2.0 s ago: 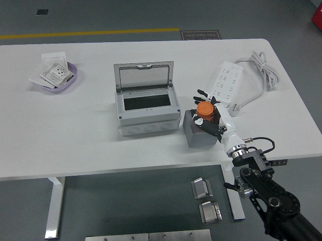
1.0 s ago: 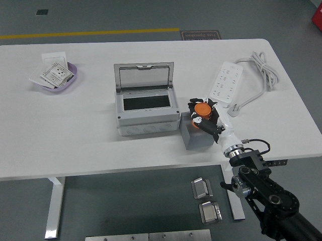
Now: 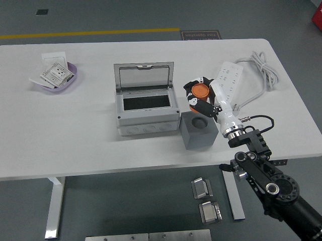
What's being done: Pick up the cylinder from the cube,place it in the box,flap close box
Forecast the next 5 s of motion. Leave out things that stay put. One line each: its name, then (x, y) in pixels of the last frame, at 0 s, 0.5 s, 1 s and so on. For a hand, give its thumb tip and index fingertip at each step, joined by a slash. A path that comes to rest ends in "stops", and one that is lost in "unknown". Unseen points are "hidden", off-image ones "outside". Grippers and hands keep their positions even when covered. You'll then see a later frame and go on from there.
orange cylinder: (199, 98) (184, 93) (168, 86) (160, 88) (161, 89) (163, 90) (163, 92) (164, 95) (165, 97) (165, 100) (165, 102)
white and black robot hand: (189, 94)/(184, 87) (169, 89)/(164, 81) (152, 89)/(146, 81) (146, 92)/(139, 86) (148, 94)/(141, 88) (150, 95)/(144, 90) (149, 97)/(143, 92) (149, 98)/(142, 90) (148, 98)/(141, 88) (146, 98)/(140, 87) (145, 98)/(139, 86)
human hand on the right: outside outside outside (136, 8)/(140, 10) (129, 36)/(133, 43) (134, 65)/(135, 80) (137, 68)/(138, 85) stops
human hand on the left: outside outside outside (29, 44)/(26, 47) (46, 40)/(43, 43) (79, 24)/(79, 28) (84, 25)/(85, 29) (82, 29)/(83, 32) stops

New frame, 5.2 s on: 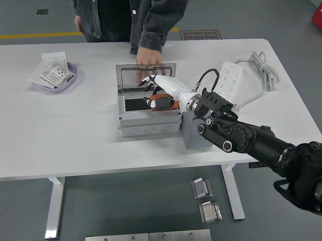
orange cylinder: (165, 102) (152, 105) (151, 107) stops
white and black robot hand: (144, 98)/(138, 85) (140, 104)/(133, 85) (122, 98)/(117, 78) (130, 58)/(127, 35) (153, 59)/(153, 40) (165, 68)/(166, 51) (158, 74)/(158, 57) (148, 78)/(148, 60) (141, 82)/(139, 63) (135, 86)/(132, 66) (141, 93)/(137, 74)
human hand on the left: (81, 30)/(83, 34) (81, 30)/(82, 34) (81, 30)/(82, 34) (81, 30)/(82, 34) (81, 30)/(82, 34) (80, 30)/(82, 33) (81, 29)/(83, 33) (81, 29)/(83, 33) (82, 28)/(84, 32) (82, 28)/(84, 32) (83, 9)/(84, 13)

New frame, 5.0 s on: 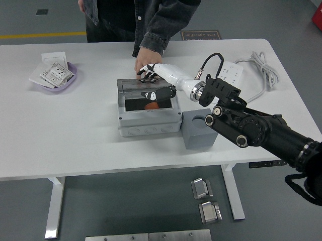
white and black robot hand: (141, 93)/(137, 74) (140, 97)/(135, 76) (140, 102)/(135, 81) (141, 107)/(136, 86) (142, 108)/(137, 87) (165, 91)/(164, 68) (194, 70)/(197, 45) (230, 61)/(239, 38) (242, 71)/(251, 51) (244, 76)/(257, 54) (252, 75)/(275, 46)
human hand on the right: (136, 70)/(139, 85) (130, 67)/(137, 84) (123, 64)/(138, 85) (115, 71)/(137, 86) (67, 51)/(75, 51) outside outside outside outside outside outside
human hand on the left: (83, 9)/(84, 13) (59, 10)/(60, 13) outside outside outside outside outside outside outside outside outside

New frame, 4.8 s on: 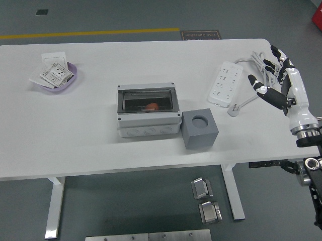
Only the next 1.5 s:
white and black robot hand: (250, 76)/(272, 46) (255, 74)/(279, 45) (259, 71)/(286, 44) (260, 68)/(284, 43)

